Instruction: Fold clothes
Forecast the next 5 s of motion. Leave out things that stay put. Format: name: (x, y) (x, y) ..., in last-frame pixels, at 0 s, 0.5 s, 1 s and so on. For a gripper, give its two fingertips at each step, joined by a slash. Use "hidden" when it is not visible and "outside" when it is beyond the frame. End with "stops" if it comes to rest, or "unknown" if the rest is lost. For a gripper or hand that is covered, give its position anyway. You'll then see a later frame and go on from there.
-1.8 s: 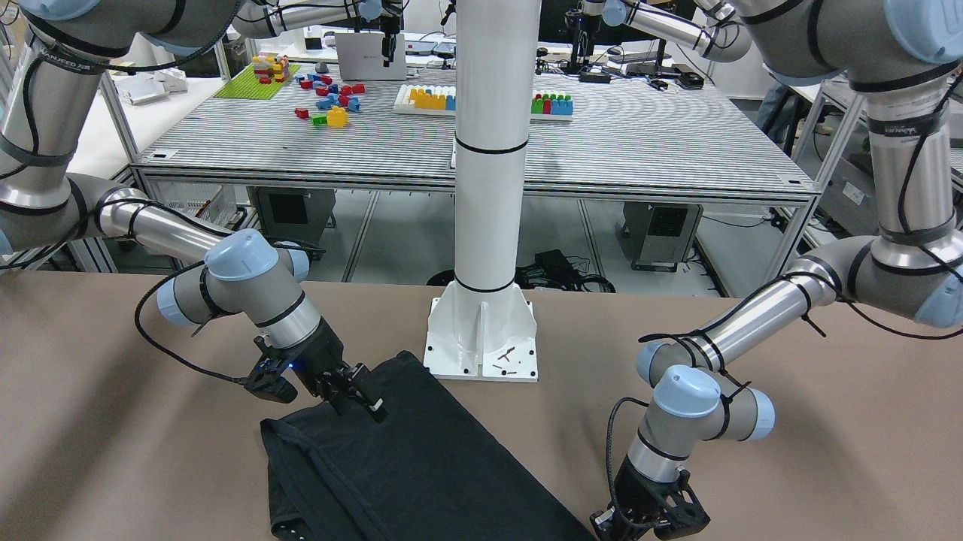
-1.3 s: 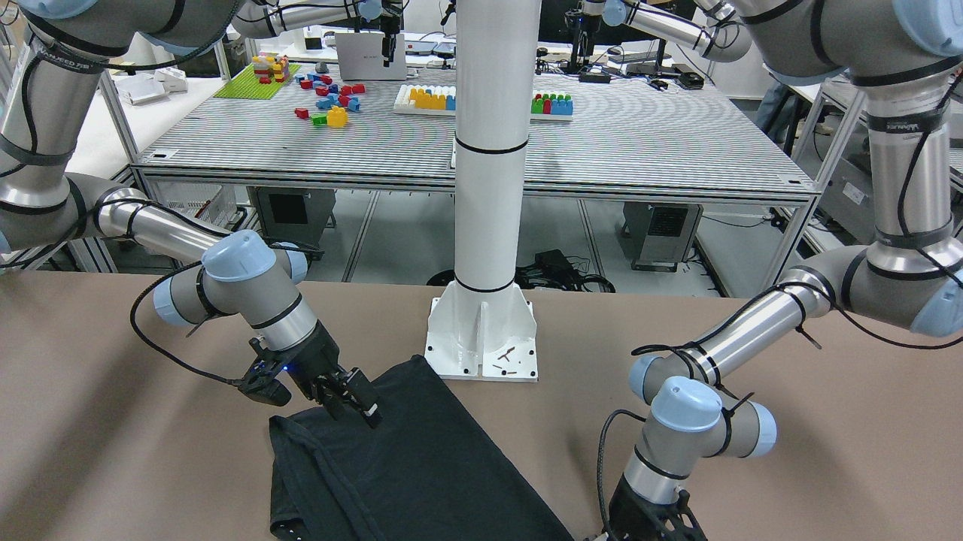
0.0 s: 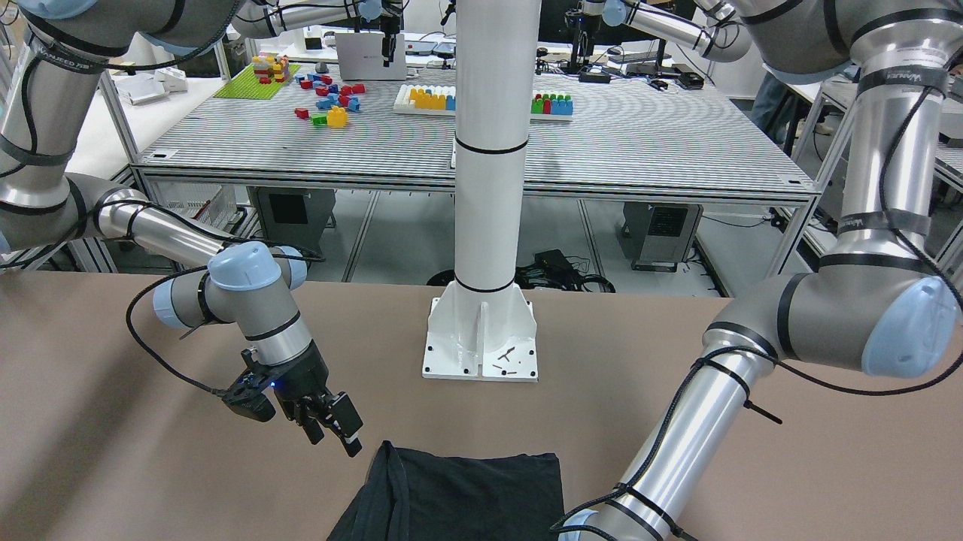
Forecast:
black t-shirt: (454, 509) (454, 509) (454, 509) (454, 509) (454, 509) (454, 509) (454, 509) (451, 508) (443, 504) (436, 499) (431, 494)
left gripper: (355, 454)/(318, 442) (379, 461)/(346, 453) (403, 469)/(374, 464) (417, 471)/(391, 468) (414, 466)/(391, 463) (410, 466)/(394, 464) (407, 467)/(397, 465) (397, 464)/(391, 462) (375, 454)/(369, 452) (363, 445)/(351, 444) (364, 440)/(337, 438)

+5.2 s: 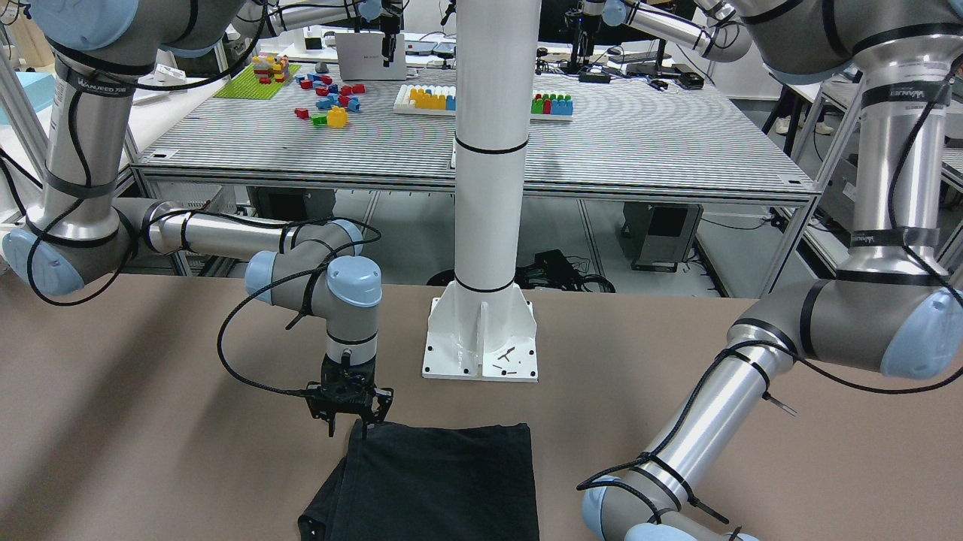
left gripper: (364, 437)/(331, 436) (373, 448)/(350, 437) (381, 458)/(368, 438) (381, 453)/(372, 441) (381, 449)/(376, 442) (383, 446)/(378, 440) (385, 442)/(380, 437) (389, 432)/(384, 428) (397, 418)/(391, 416) stops
right gripper: outside outside outside outside outside outside outside outside (542, 493)/(579, 488) (539, 474)/(571, 473) (535, 448)/(560, 451)

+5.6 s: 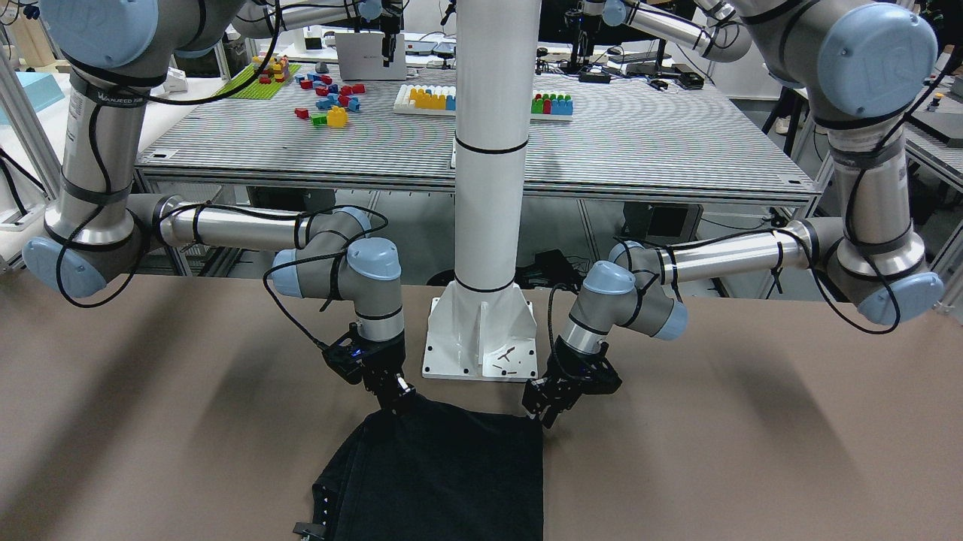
black t-shirt: (433, 482) (432, 477) (431, 471) (428, 466) (422, 495) (346, 537) stops
left gripper: (402, 413)/(396, 412) (398, 407)/(392, 405) (395, 401)/(389, 399) (379, 400)/(372, 398) (350, 452)/(343, 450) outside outside outside outside outside outside
right gripper: (531, 416)/(546, 425) (532, 408)/(542, 414) (533, 399)/(538, 403) (541, 426)/(547, 429) (537, 499)/(545, 502) outside outside outside outside outside outside

